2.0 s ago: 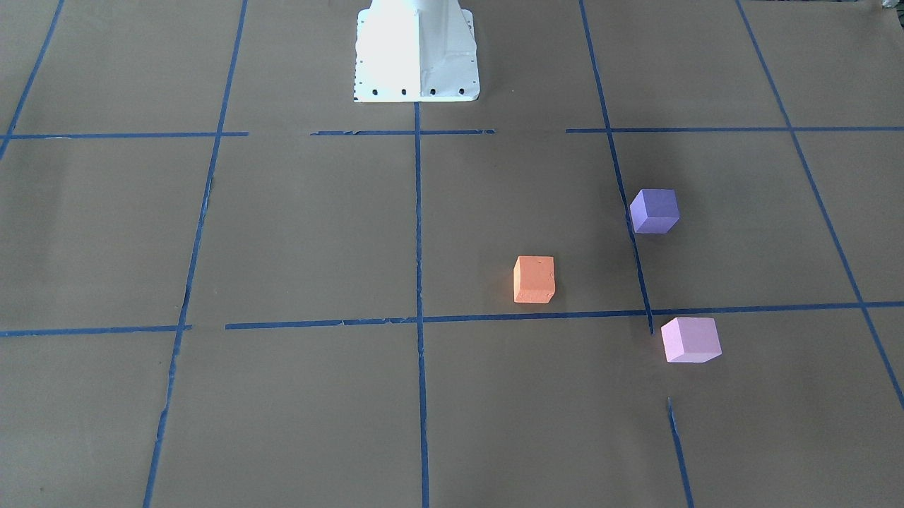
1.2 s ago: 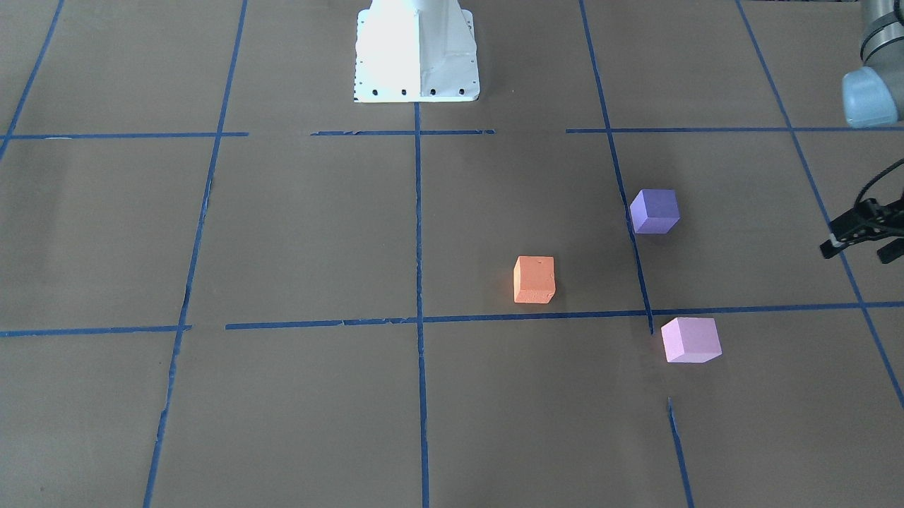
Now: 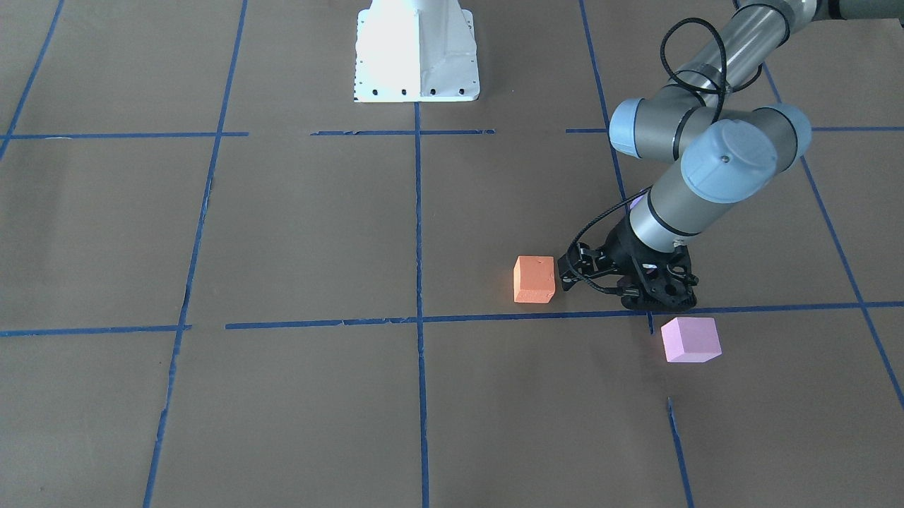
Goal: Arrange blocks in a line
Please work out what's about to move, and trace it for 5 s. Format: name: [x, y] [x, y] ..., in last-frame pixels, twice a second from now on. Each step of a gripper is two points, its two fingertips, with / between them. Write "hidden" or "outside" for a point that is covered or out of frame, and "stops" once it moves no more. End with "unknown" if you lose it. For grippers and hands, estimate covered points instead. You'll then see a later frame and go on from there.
orange block: [534, 279] [534, 279] [534, 279] [534, 279] [534, 279] [546, 275] [598, 276] [660, 272] [717, 262] [692, 265] [667, 268]
robot's left gripper: [615, 289]/[564, 285] [576, 284]/[526, 281] [566, 293]/[515, 291] [556, 287]/[507, 284] [555, 284]/[509, 280] [559, 278]/[529, 276] [605, 273]/[574, 271] [691, 277]/[658, 277] [733, 260]/[702, 261] [716, 267]/[688, 270] [679, 270]/[652, 271]

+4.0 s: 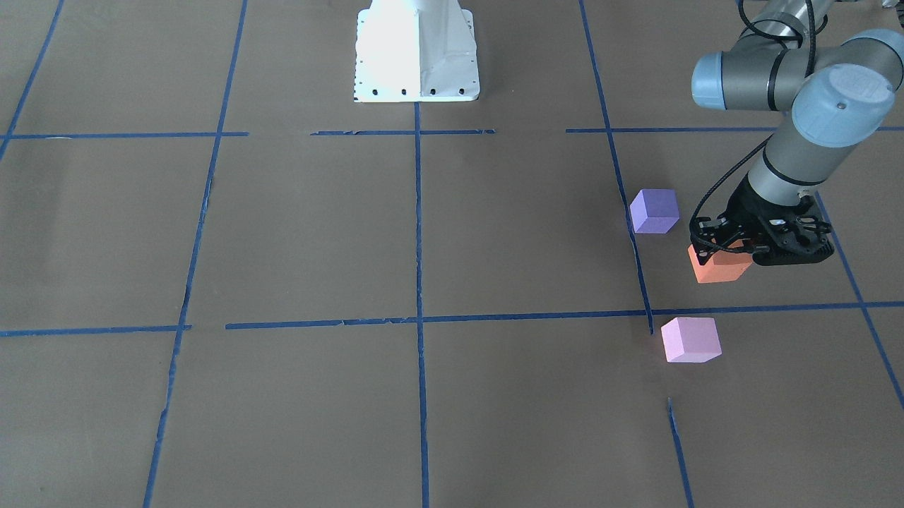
orange block: [719, 261] [691, 265] [667, 268] stops
robot's left gripper: [732, 260]/[701, 261] [715, 268]/[687, 271] [678, 269]/[651, 271] [672, 267]/[646, 268] [677, 266]/[650, 268] [678, 267]/[651, 268] [686, 266]/[646, 268] [692, 265]/[645, 267] [693, 263]/[645, 265] [703, 252]/[654, 255] [739, 251]/[686, 253]

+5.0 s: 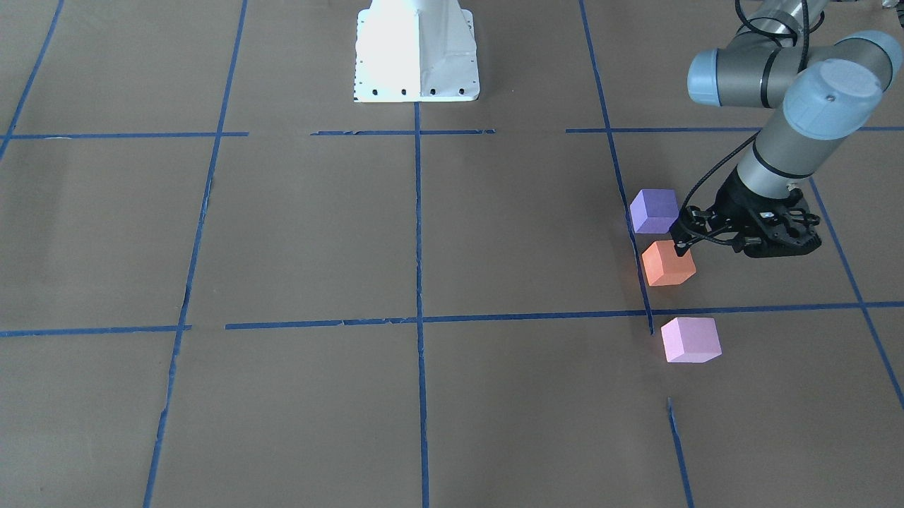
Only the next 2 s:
robot's left gripper: [732, 249]/[680, 252] [889, 261]/[825, 262] outside outside outside

